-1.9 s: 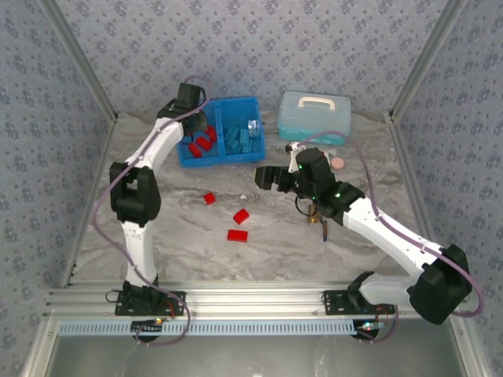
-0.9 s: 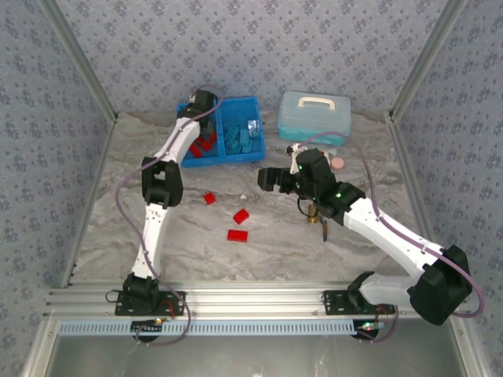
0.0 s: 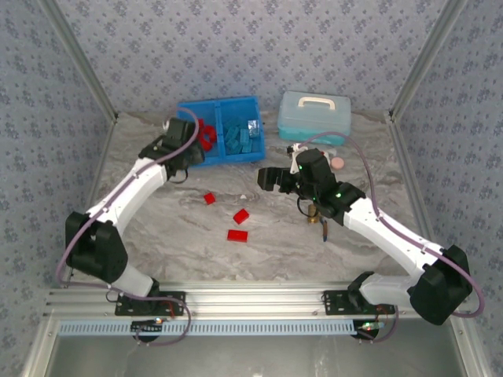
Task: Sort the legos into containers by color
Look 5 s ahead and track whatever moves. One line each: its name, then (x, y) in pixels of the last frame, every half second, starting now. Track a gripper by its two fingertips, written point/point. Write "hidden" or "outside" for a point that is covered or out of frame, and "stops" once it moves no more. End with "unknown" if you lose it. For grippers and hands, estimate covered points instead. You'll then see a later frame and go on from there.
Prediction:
red lego brick: (209, 198) (209, 198) (210, 198) (211, 199) (211, 190) hidden hidden (206, 126) stops
robot's left gripper: (183, 156)/(197, 152) (193, 194)/(207, 188) (204, 196)/(216, 192) (205, 198)/(214, 195) (206, 193)/(213, 191) (193, 148)/(200, 146) (194, 117)/(201, 116) (198, 121)/(207, 120) (196, 117)/(208, 115) (203, 142)/(216, 138) (235, 193)/(249, 200)

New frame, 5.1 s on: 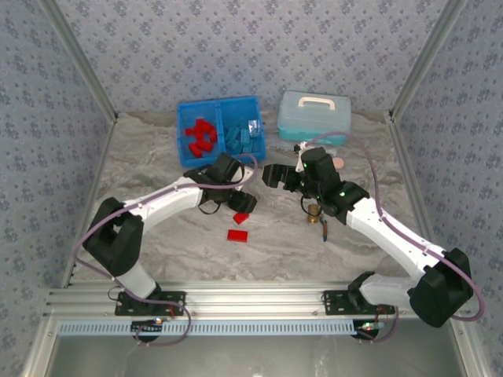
red lego brick: (240, 216) hidden hidden hidden hidden hidden hidden (200, 136) hidden (199, 135) (199, 135)
robot's left gripper: (237, 197)/(251, 205) (236, 208)/(251, 219) (237, 211)/(245, 218) (239, 210)/(245, 215) (220, 159)/(228, 161) (198, 119)/(206, 119) (200, 125)/(207, 125) (197, 122)/(208, 122) (201, 134)/(215, 135) (222, 211)/(242, 213) (225, 234)/(252, 241)

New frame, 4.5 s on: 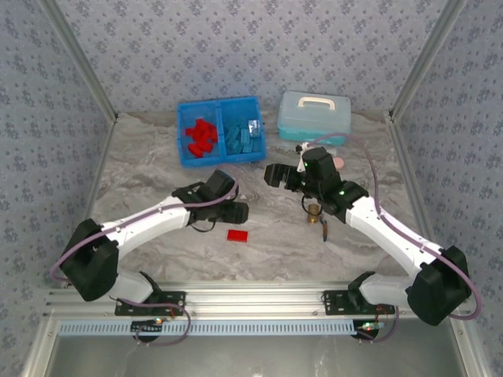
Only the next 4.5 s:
long red lego brick: (237, 236) hidden hidden hidden hidden hidden hidden (211, 143) stops
robot's left gripper: (222, 212)/(243, 214) (225, 234)/(252, 241) (224, 236)/(246, 241) (229, 236)/(246, 239) (222, 201)/(239, 202) (193, 144)/(209, 142) (193, 136)/(208, 133) (191, 135)/(212, 131) (153, 150)/(183, 144) (137, 196)/(166, 191)
robot's right gripper: (268, 171)/(293, 175) (268, 171)/(292, 175) (268, 170)/(293, 174) (269, 169)/(293, 174) (268, 170)/(293, 174) (269, 170)/(293, 174) (269, 171)/(294, 175) (269, 172)/(294, 176) (318, 162)/(346, 171) (351, 181)/(377, 190)

